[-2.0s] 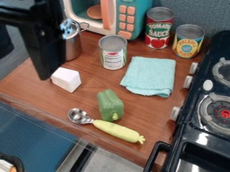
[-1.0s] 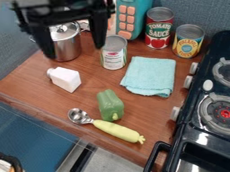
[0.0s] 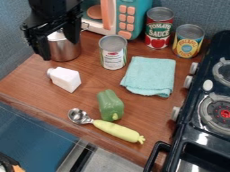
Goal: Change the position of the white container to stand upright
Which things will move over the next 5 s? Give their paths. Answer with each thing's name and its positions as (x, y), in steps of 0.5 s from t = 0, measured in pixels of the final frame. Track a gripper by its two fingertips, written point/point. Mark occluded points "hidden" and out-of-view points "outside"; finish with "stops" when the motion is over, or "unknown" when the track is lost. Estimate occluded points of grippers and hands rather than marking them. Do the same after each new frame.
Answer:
black robot gripper: (47, 60)/(75, 44) (50, 68)/(72, 53) (50, 60)/(69, 47) (41, 64)/(59, 51) (44, 72)/(61, 59) (44, 76)/(61, 62) (43, 79)/(61, 66) (43, 83)/(60, 69) (43, 84)/(59, 70) (48, 86)/(64, 72) (51, 87)/(62, 74)

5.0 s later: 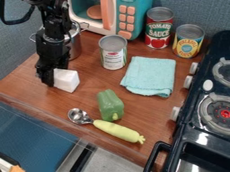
white salt shaker: (64, 79) (68, 75) (67, 69) (62, 66) (57, 63) (53, 60) (54, 61) (62, 66) (67, 69) stops
black robot gripper: (51, 87)/(62, 74) (54, 81)/(66, 69) (52, 73)/(65, 61) (46, 66)/(58, 55) (40, 60)/(52, 50) (37, 55)/(49, 46) (40, 55)/(50, 46) (50, 61)/(59, 52) (56, 65)/(65, 56) (56, 66)/(66, 57) (58, 68)/(68, 58)

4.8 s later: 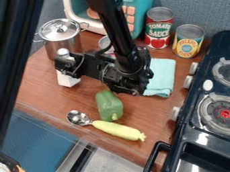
white salt shaker: (67, 70) (69, 71) (72, 70) (73, 68) (73, 70) (71, 72) (70, 72) stops
black robot gripper: (57, 67)/(67, 57) (60, 70)/(70, 59) (62, 69)/(72, 57) (63, 69)/(71, 55) (63, 71)/(72, 57) (60, 73)/(70, 59) (60, 75)/(71, 59) (59, 78)/(72, 59) (70, 76)/(82, 56) (84, 72)/(94, 53) (92, 70)/(102, 51)

